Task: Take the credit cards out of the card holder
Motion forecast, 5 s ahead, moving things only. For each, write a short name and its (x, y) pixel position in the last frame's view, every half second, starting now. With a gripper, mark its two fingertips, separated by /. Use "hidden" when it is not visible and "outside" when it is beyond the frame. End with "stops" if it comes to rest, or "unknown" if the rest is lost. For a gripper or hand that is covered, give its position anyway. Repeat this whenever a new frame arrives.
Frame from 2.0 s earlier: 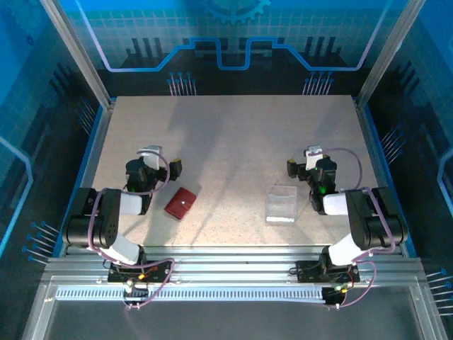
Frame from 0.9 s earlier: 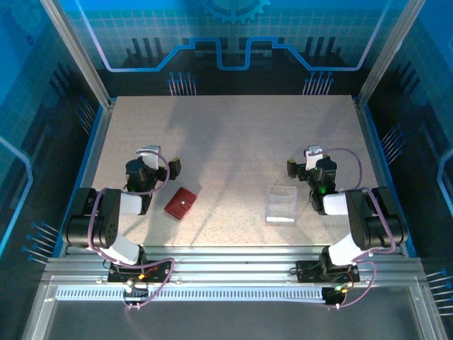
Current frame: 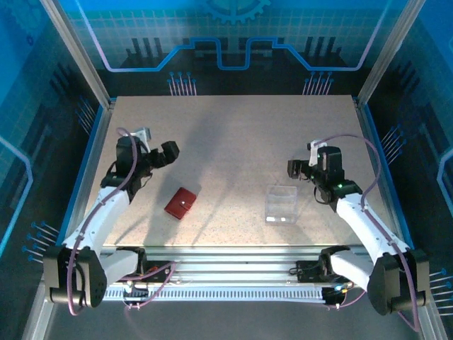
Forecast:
red leather card holder: (180, 203) (180, 203) (180, 203) (180, 203) (180, 203) (181, 203) (185, 204) (193, 206) (207, 214) (214, 217) (216, 216)
clear plastic card stand: (281, 204) (281, 204) (282, 204) (281, 202) (265, 186) (244, 167) (235, 162) stops
robot's left gripper: (154, 154)/(175, 146) (176, 181)/(198, 176) (176, 184)/(197, 179) (176, 184)/(197, 179) (172, 188)/(194, 183) (173, 201)/(195, 195) (178, 203)/(198, 196) (185, 206)/(205, 198) (199, 213)/(217, 203) (208, 209)/(227, 200) (203, 213)/(214, 205)
robot's right gripper: (292, 163)/(314, 163) (294, 185)/(303, 187) (294, 191)/(298, 192) (295, 189)/(296, 190) (278, 170)/(278, 170) (246, 148)/(246, 148) (247, 151)/(247, 151) (246, 149)/(253, 150) (247, 171)/(255, 172) (240, 195)/(247, 195) (223, 213)/(230, 214)

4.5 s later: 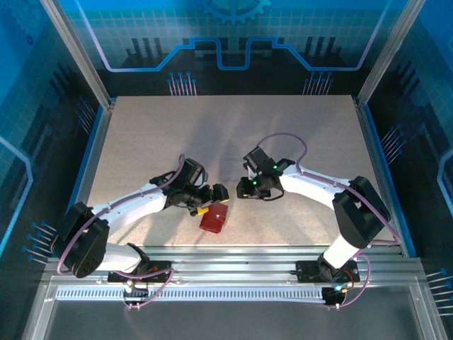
robot's left gripper: (208, 209)/(226, 200) (203, 213)/(214, 206) (208, 213)/(216, 206) (208, 205)/(217, 198) (214, 203)/(216, 201) (214, 205)/(214, 205) stops
robot's right gripper: (240, 195)/(247, 196) (223, 213)/(230, 215) (224, 209)/(228, 211) (230, 204)/(236, 204) (232, 202)/(237, 198) (226, 213)/(227, 207) (223, 214)/(223, 207) (225, 216)/(224, 208) (225, 216)/(224, 207) (224, 214)/(224, 211) (224, 211)/(224, 211)

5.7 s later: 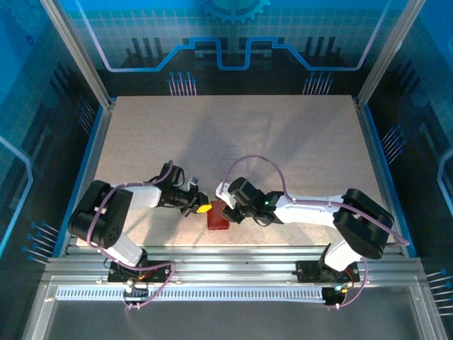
robot's left gripper: (211, 207)/(211, 206) (205, 198)/(207, 196) (199, 195)/(202, 193) (198, 196)/(202, 194) (199, 198)/(203, 195) (207, 203)/(217, 201) (206, 210)/(224, 208) (201, 211)/(218, 207) (206, 212)/(217, 202) (206, 208)/(216, 197) (194, 211)/(207, 201)
robot's right gripper: (224, 211)/(229, 205) (217, 203)/(229, 199) (218, 207)/(232, 204) (222, 209)/(233, 207) (231, 209)/(235, 209) (239, 214)/(240, 214) (232, 210)/(232, 210) (229, 208)/(229, 208) (222, 202)/(222, 202) (217, 197)/(217, 197) (216, 200)/(216, 200)

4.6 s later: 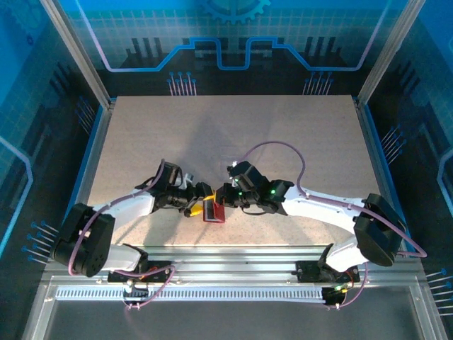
red leather card holder: (214, 209) (213, 210) (212, 211) (214, 213) (218, 213) (221, 213) (224, 214) (223, 214) (222, 214) (224, 215) (226, 215)
robot's left gripper: (203, 208)/(214, 197) (194, 210)/(207, 200) (195, 204)/(208, 196) (203, 204)/(214, 197) (215, 208)/(227, 201) (223, 207)/(231, 203) (232, 213)/(235, 211) (233, 213)/(236, 211) (231, 211)/(234, 210) (220, 206)/(223, 205) (210, 216)/(213, 215)
robot's right gripper: (217, 198)/(217, 198) (216, 200)/(216, 200) (217, 200)/(217, 200) (228, 203)/(228, 203) (241, 207)/(241, 207) (253, 210)/(253, 210) (256, 214)/(257, 214) (248, 202)/(253, 203) (231, 215)/(232, 215) (237, 216)/(237, 216) (241, 217)/(241, 217)

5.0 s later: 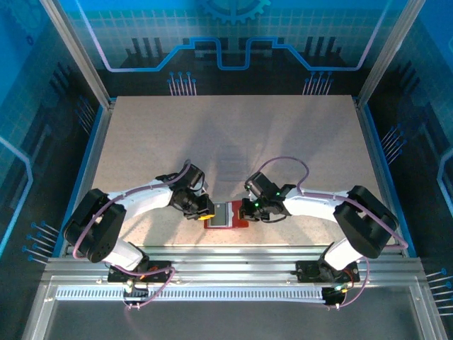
robot's right gripper: (241, 217)/(241, 217) (242, 217)/(242, 217) (235, 205)/(235, 205) (237, 209)/(237, 209) (238, 210)/(238, 210) (238, 210)/(238, 210) (244, 217)/(244, 217) (230, 209)/(232, 209) (223, 210)/(227, 211) stops

